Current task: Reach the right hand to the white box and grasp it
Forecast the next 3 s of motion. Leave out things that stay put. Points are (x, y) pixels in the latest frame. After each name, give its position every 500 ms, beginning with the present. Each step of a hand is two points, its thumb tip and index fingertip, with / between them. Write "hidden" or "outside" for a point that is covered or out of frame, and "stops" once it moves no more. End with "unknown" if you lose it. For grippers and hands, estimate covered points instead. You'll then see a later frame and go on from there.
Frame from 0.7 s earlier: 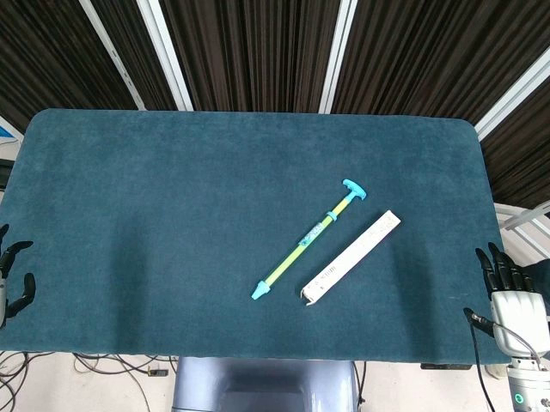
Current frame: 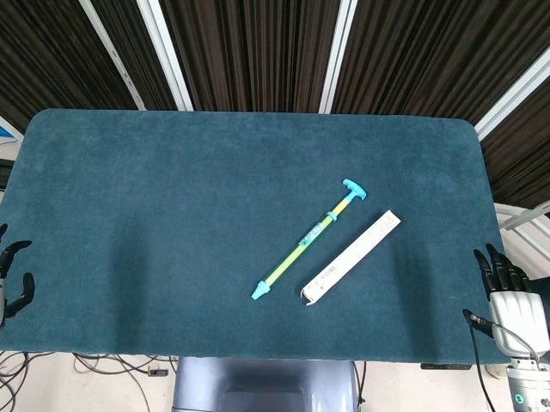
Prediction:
right robot hand: (465, 311)/(475, 251) (446, 310)/(449, 248) (391, 284)/(377, 231) (355, 275)/(338, 234) (345, 274)/(331, 244) (338, 273)/(329, 249) (334, 268)/(326, 245)

